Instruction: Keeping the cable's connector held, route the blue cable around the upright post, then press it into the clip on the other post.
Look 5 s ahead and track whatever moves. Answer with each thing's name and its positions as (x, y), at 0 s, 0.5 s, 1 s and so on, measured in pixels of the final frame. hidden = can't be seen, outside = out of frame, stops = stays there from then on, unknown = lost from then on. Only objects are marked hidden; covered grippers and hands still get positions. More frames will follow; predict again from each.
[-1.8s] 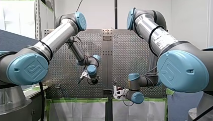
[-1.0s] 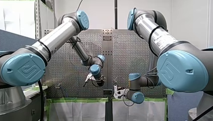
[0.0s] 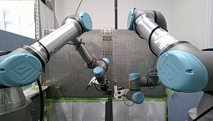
robot's left gripper: (107, 90) (106, 89) (107, 88) (108, 87) (109, 85) stops
robot's right gripper: (121, 91) (121, 91) (122, 91) (125, 90) (127, 89) (129, 87) (131, 86) (132, 85) (135, 85) (137, 85) (138, 84)

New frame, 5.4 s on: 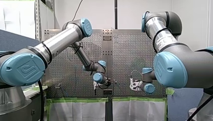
thin blue cable: (85, 85) (86, 86) (87, 86) (88, 87) (91, 97) (94, 106) (95, 107) (96, 107) (97, 107) stops
robot's left gripper: (110, 84) (110, 87) (111, 84) (109, 82) (109, 82) (109, 82) (109, 84) (110, 82) (110, 85) (113, 86) (114, 84)
robot's right gripper: (138, 83) (138, 83) (139, 81) (141, 80) (141, 78) (141, 81) stops

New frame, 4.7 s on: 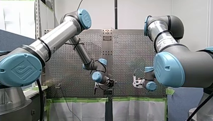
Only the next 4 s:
robot's left gripper: (114, 84) (114, 84) (113, 81) (110, 76) (103, 74) (98, 71) (93, 69) stops

